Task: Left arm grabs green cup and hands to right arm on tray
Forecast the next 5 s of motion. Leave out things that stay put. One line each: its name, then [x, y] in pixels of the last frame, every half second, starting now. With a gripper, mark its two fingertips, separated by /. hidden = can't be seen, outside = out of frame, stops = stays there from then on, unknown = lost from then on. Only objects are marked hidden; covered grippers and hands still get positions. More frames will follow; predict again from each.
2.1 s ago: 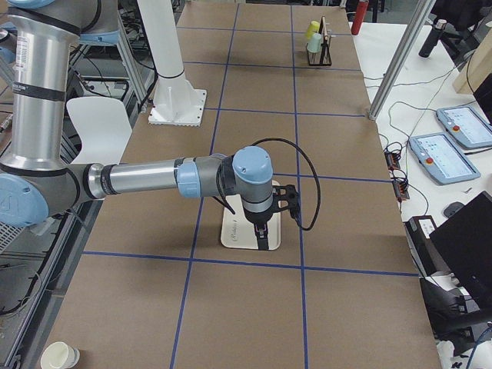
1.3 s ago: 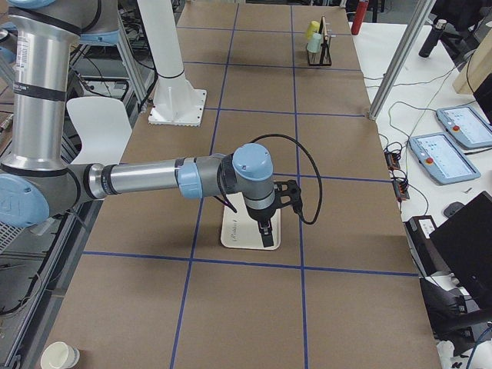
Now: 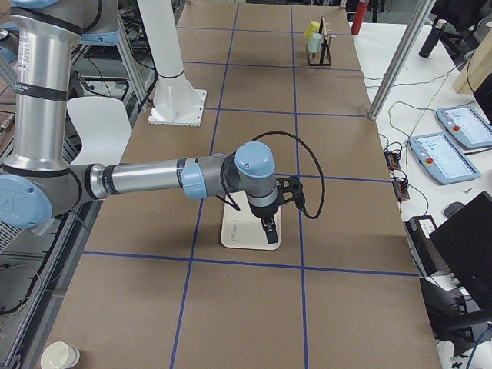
robot's left gripper: outside [315, 6]/[311, 13] [319, 20]/[316, 29] [315, 30]/[311, 39] [313, 34]/[310, 43] [315, 35]/[312, 45] stops

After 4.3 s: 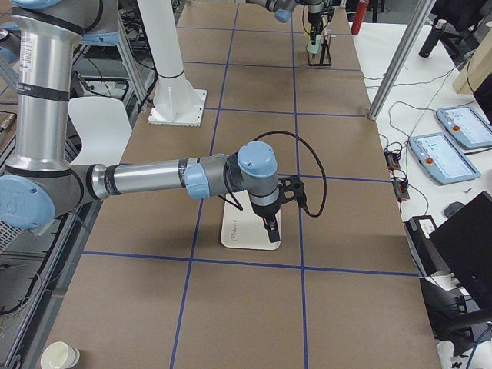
pale green cup: [314, 43] [316, 40] [317, 37] [318, 32] [318, 26] [319, 26] [312, 28] [302, 31] [292, 34] [280, 36] [268, 37]
robot's left gripper: [315, 38]/[313, 45] [316, 37]/[314, 44] [318, 33]/[316, 39] [319, 25]/[316, 32] [317, 20]/[315, 26] [318, 21]/[317, 25] [313, 28]/[313, 29] [301, 30]/[302, 28] [289, 34]/[290, 30] [280, 34]/[282, 28] [265, 38]/[267, 30]
robot's right gripper: [267, 213]/[274, 238] [267, 213]/[274, 238] [267, 212]/[274, 238] [267, 212]/[274, 237] [271, 208]/[276, 233] [283, 183]/[283, 209] [293, 152]/[290, 177] [299, 124]/[294, 148] [302, 102]/[297, 126] [294, 79]/[290, 102] [286, 47]/[282, 72]

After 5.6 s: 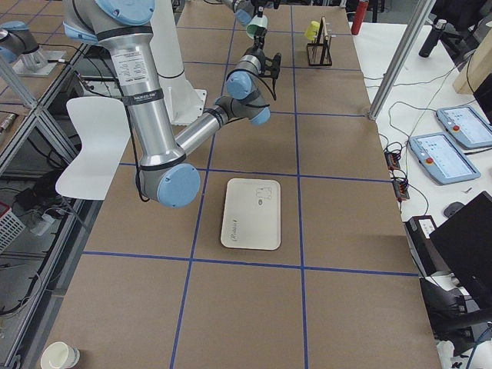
robot's right gripper: [265, 32]/[263, 54] [258, 24]/[256, 46] [257, 19]/[254, 41] [261, 15]/[258, 37] [262, 13]/[259, 35] [260, 13]/[257, 35] [261, 10]/[257, 32] [261, 9]/[258, 29] [262, 10]/[259, 27] [261, 14]/[260, 23] [260, 15]/[259, 22]

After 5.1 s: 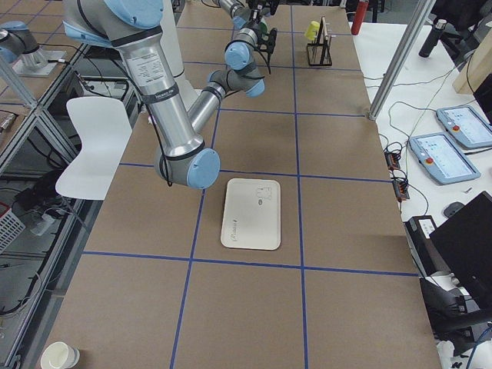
pale green cup: [259, 26] [259, 29] [265, 41] [278, 63] [291, 85] [284, 112] [275, 141] [267, 167] [264, 184] [262, 196] [261, 198]
robot's left gripper: [253, 31]/[257, 17] [254, 32]/[259, 14] [256, 36]/[261, 18] [261, 44]/[265, 29] [268, 55]/[269, 46] [278, 57]/[277, 55] [287, 43]/[284, 46] [286, 21]/[281, 26] outside/[277, 3] outside outside
robot's right gripper: [260, 16]/[259, 21] [258, 21]/[258, 22] [267, 28]/[267, 29] [284, 50]/[283, 51] [294, 77]/[294, 78] [292, 104]/[292, 104] [279, 131]/[279, 132] [268, 159]/[268, 159] [263, 178]/[263, 179] [263, 190]/[263, 191] [261, 193]/[261, 194]

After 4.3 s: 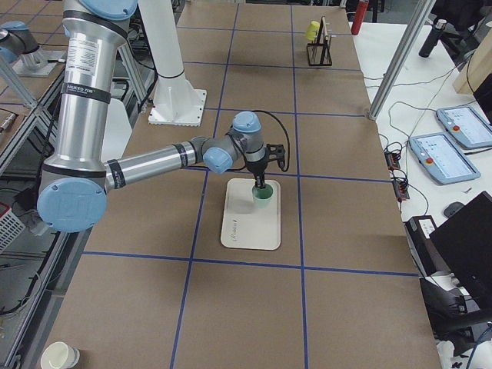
robot's right gripper: [263, 186]/[263, 187] [262, 194]/[262, 194] [261, 189]/[261, 197] [265, 182]/[268, 200] [273, 192]/[279, 212] [264, 214]/[269, 239] [249, 235]/[249, 263] stops

